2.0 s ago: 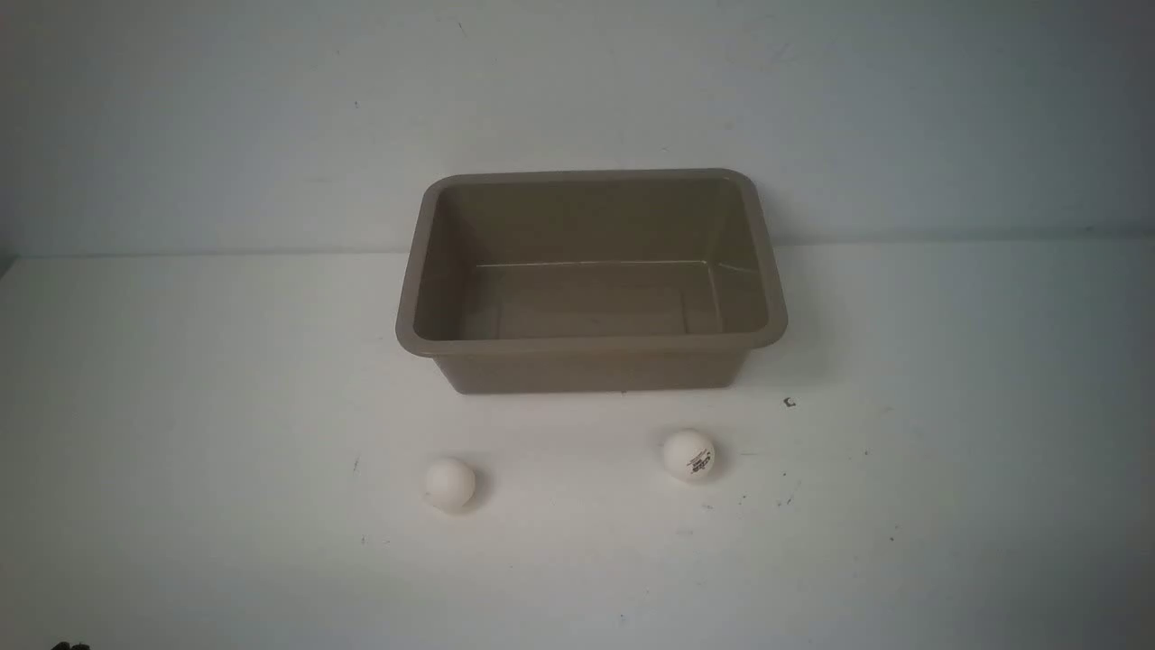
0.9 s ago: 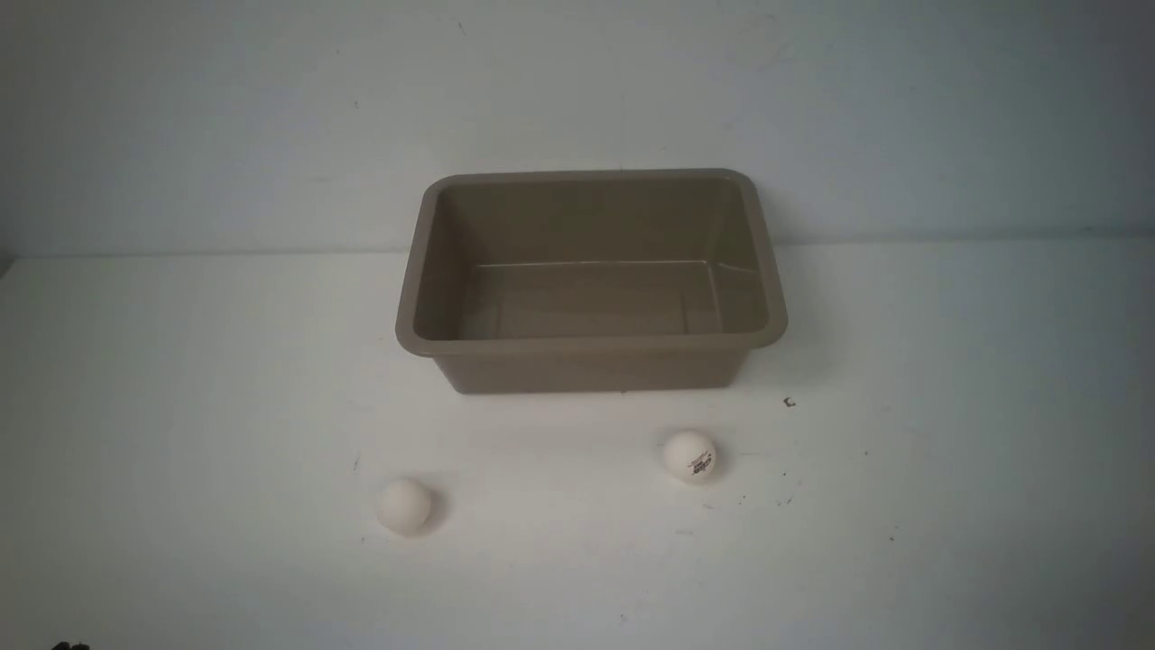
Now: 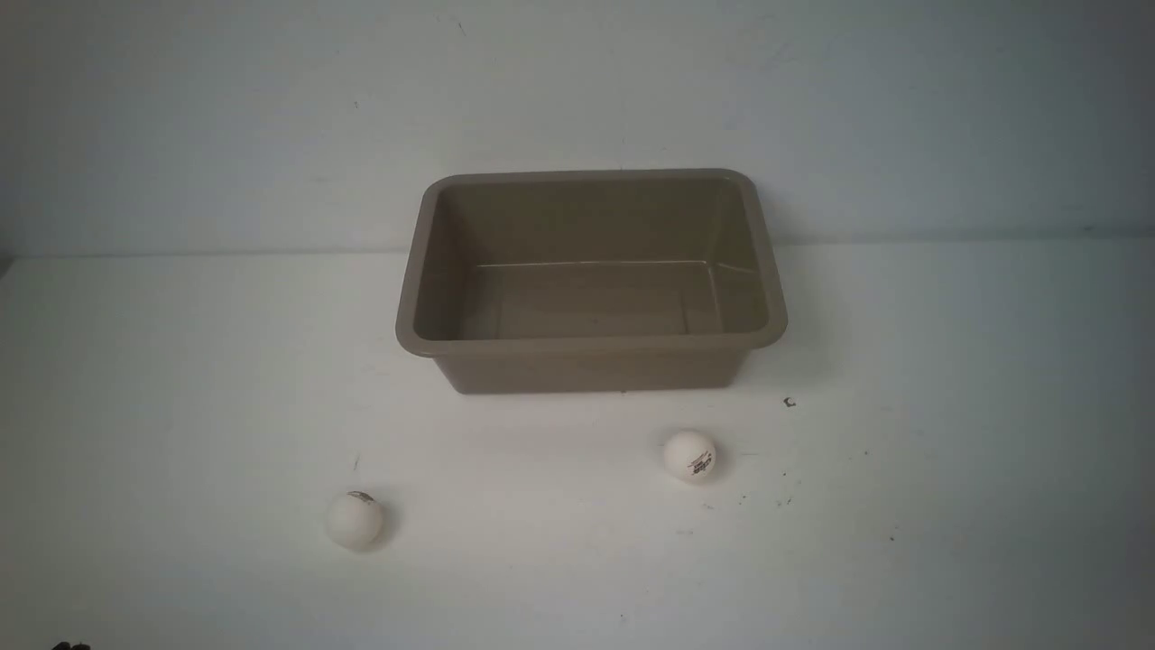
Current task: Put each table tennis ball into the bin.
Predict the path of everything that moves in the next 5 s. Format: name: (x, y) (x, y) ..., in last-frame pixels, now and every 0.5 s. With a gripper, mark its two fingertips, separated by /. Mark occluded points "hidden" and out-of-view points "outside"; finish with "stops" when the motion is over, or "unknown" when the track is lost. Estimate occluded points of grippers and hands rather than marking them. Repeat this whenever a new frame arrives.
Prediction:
white table tennis ball: (356, 520) (340, 518) (337, 518) (337, 518) (337, 518) (337, 518) (337, 518) (339, 518) (342, 507) (347, 453) (395, 361)
robot's left gripper: outside (131, 635)/(131, 635) (39, 556)/(39, 556) outside (107, 131)/(107, 131) (169, 437)/(202, 443) (218, 470)/(292, 484) (279, 479)/(347, 496) (297, 501)/(363, 514) (317, 512)/(358, 519) (374, 310)/(416, 317)

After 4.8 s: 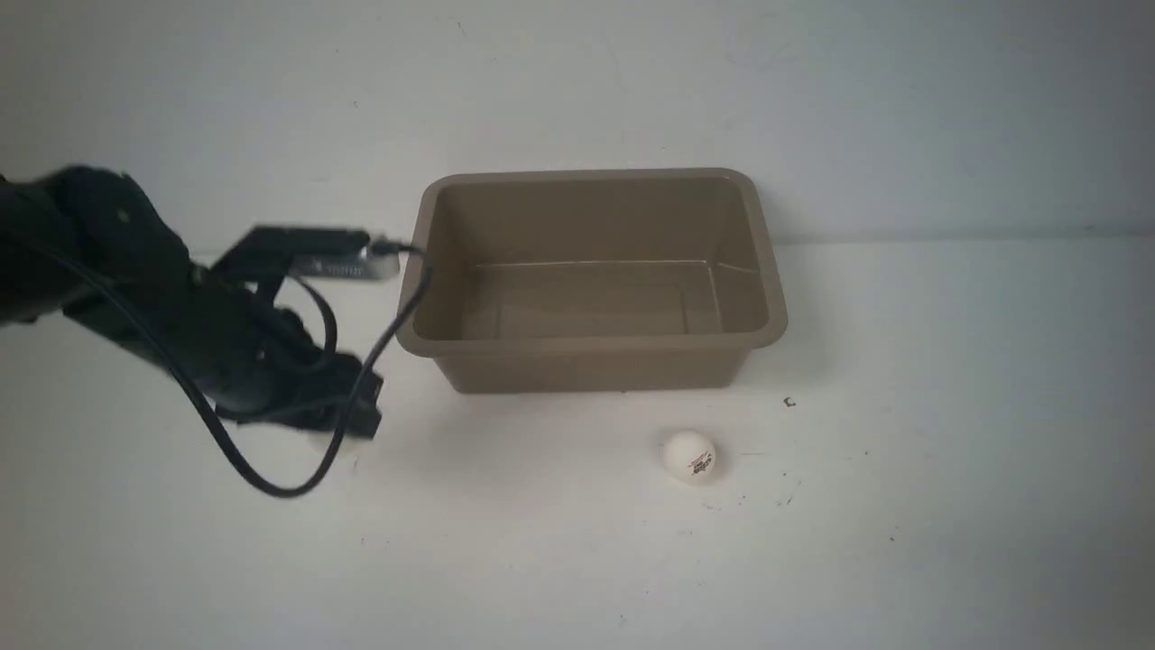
white table tennis ball: (350, 421) (462, 271) hidden hidden hidden hidden hidden hidden hidden hidden hidden
robot's left gripper: (330, 416)/(372, 422) (446, 263)/(486, 270) (466, 275)/(519, 286) (403, 104)/(446, 126) (179, 284)/(242, 316) (154, 477)/(203, 503) (86, 542)/(138, 576) (68, 621)/outside stops
robot's right gripper: outside outside outside (1128, 524)/(1129, 524) (918, 379)/(919, 378) (749, 412)/(782, 394) (673, 438)/(744, 397) (666, 462)/(731, 423) (668, 462)/(707, 438) (563, 322)/(606, 289) (639, 271)/(676, 243)

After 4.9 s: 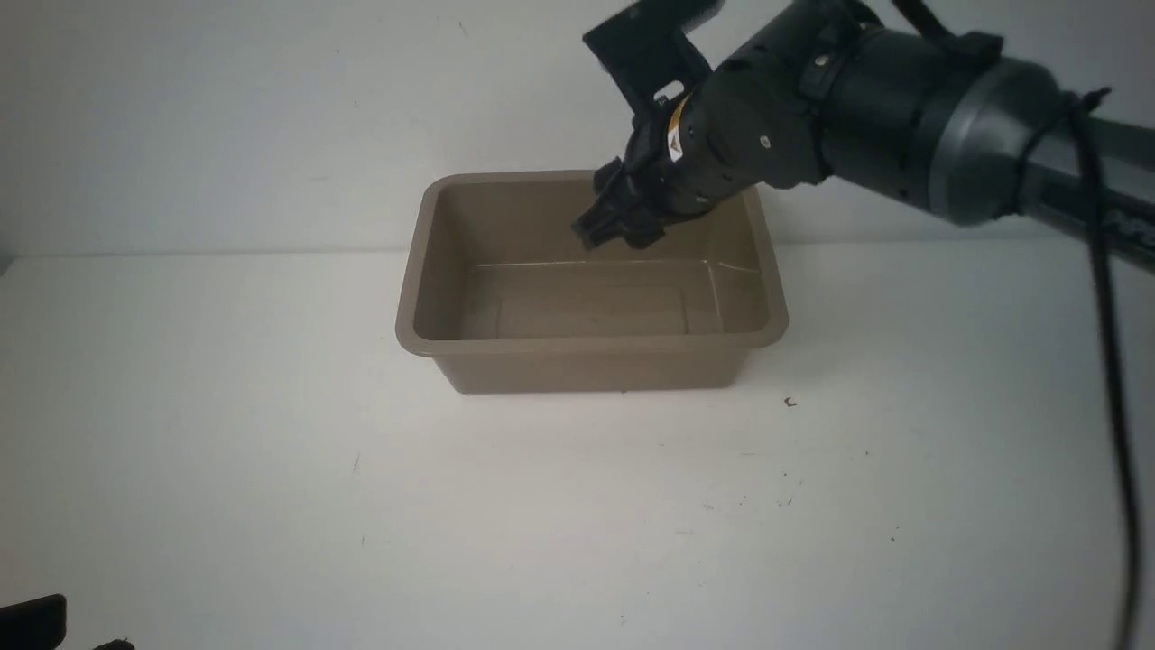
robot's left gripper: (64, 620)/outside (55, 609)/(109, 647) outside outside/(10, 633) outside/(24, 613) outside outside outside/(16, 589) outside stops
robot's right gripper: (636, 253)/(675, 225) (642, 206)/(688, 172) (938, 50)/(938, 50) outside outside outside outside outside stops

